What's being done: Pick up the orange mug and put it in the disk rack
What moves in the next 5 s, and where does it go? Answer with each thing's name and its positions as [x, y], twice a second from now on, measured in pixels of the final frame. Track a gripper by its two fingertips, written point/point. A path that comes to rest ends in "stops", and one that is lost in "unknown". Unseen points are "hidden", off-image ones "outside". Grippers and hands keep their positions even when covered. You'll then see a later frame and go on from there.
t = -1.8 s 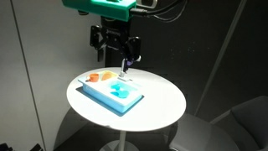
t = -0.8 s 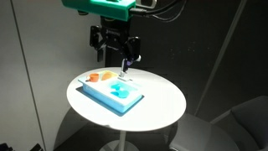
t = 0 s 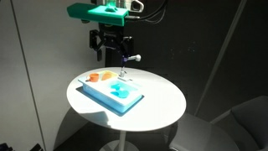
gripper: [122, 67]/[101, 62] [124, 66]/[106, 62] [118, 67]/[103, 62] [110, 67]/[97, 61] [109, 66]/[96, 61] [108, 67]/[96, 61] [105, 68]/[93, 63] [105, 69]/[93, 64] [105, 72]/[93, 67] [105, 73]/[93, 69] [107, 76]/[95, 72]

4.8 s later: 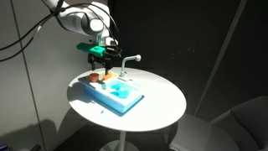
orange mug: [94, 78] [94, 78] [94, 78] [94, 78] [97, 79] [98, 79] [98, 78] [98, 75] [100, 71] [103, 67] [105, 67]
gripper: [106, 75]/[94, 71] [108, 78]/[96, 75] [109, 81]/[96, 78] [109, 82]/[97, 78] [106, 82]/[99, 80] [103, 80]/[102, 80] [103, 79]/[102, 78] [102, 74]/[102, 74] [105, 70]/[104, 70] [108, 66]/[107, 66] [110, 65]/[110, 65]

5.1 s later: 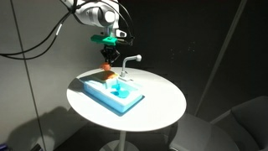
orange mug: [106, 67] [105, 70] [104, 72] [105, 76] [104, 77] [102, 78] stops
gripper: [111, 66]/[110, 66] [110, 69]/[109, 69] [109, 70]/[108, 70] [111, 70]/[106, 69] [114, 70]/[103, 67] [114, 69]/[103, 67] [112, 67]/[100, 65] [109, 66]/[97, 64] [105, 66]/[94, 63] [100, 66]/[89, 62] [96, 64]/[86, 60]

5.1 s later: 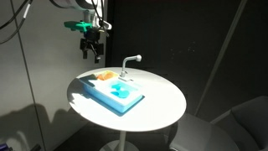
gripper: [96, 63]/[86, 59] [93, 60]/[82, 57] [95, 59]/[84, 57] [96, 55]/[85, 52] [97, 52]/[85, 49] stops

